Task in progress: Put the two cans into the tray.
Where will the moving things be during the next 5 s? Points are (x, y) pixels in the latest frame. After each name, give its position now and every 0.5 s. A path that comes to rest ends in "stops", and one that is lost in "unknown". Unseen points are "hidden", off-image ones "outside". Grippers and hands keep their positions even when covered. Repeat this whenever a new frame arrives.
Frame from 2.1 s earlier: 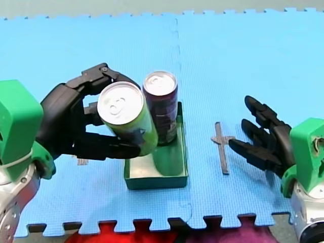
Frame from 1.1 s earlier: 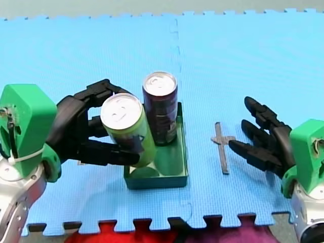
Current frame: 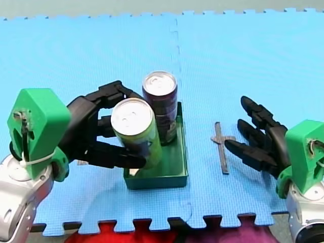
green drink can: (137, 133) (138, 137) (141, 145) (140, 145) (139, 147) (138, 149) (139, 148) (141, 146) (139, 147) (135, 151) (137, 148)
robot's left hand: (151, 132) (153, 140) (154, 145) (153, 147) (151, 150) (151, 150) (151, 148) (151, 147) (149, 150) (140, 152) (140, 146)

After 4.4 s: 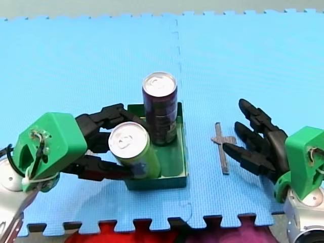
green drink can: (135, 151) (136, 150) (139, 144) (141, 136) (143, 138) (143, 142) (143, 141) (142, 138) stops
robot's left hand: (140, 153) (140, 148) (140, 134) (144, 126) (145, 131) (142, 138) (140, 134) (135, 119) (134, 120) (131, 124) (127, 120)

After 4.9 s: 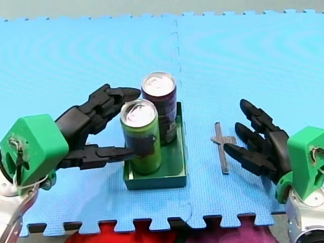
robot's left hand: (128, 121) (128, 118) (130, 98) (130, 91) (78, 100) (57, 114) (47, 135) (62, 146) (77, 144) stops
robot's right hand: (233, 132) (232, 133) (232, 133) (232, 134) (232, 132) (237, 131) (240, 129) (233, 125) (216, 127) (214, 132) (217, 134)

